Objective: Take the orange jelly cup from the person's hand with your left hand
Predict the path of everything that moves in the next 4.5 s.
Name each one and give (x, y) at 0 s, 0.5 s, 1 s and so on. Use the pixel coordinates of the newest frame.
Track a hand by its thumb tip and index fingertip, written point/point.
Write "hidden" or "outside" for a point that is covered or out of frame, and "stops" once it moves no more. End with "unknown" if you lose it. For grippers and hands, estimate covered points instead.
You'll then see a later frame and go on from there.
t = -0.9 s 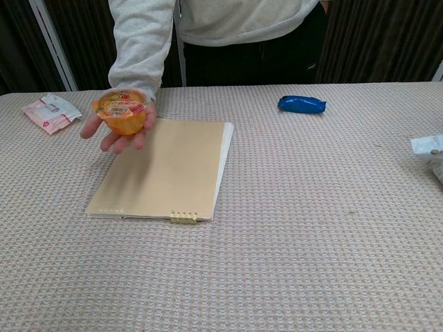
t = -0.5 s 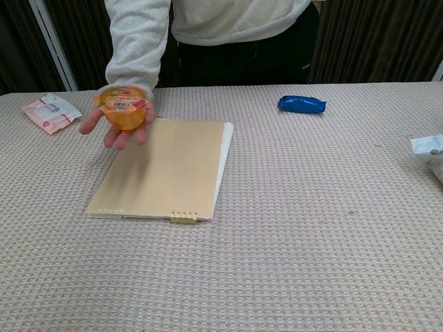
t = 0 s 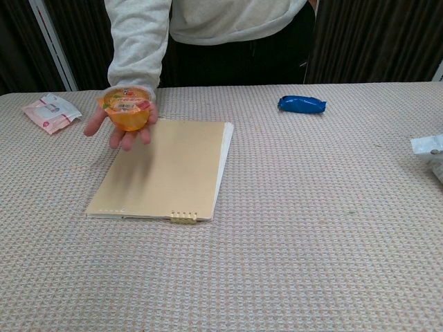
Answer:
orange jelly cup: (127, 108) (134, 103) (137, 99) (138, 95) (138, 96) (142, 84) (108, 69) (62, 145) (52, 191) (50, 205)
person's hand: (88, 133)/(113, 147) (93, 129)/(120, 142) (96, 124)/(123, 136) (97, 121)/(127, 132) (96, 123)/(131, 135) (96, 122)/(134, 134) (96, 122)/(133, 137) (93, 122)/(131, 138) stops
robot hand: outside (1, 108)/(44, 30) (106, 123)/(144, 69) (142, 117)/(168, 67) (150, 106)/(160, 78) (155, 95)/(165, 68) (120, 82)/(140, 50) (70, 162)/(97, 128) (45, 205)/(89, 160) (8, 168)/(49, 116)

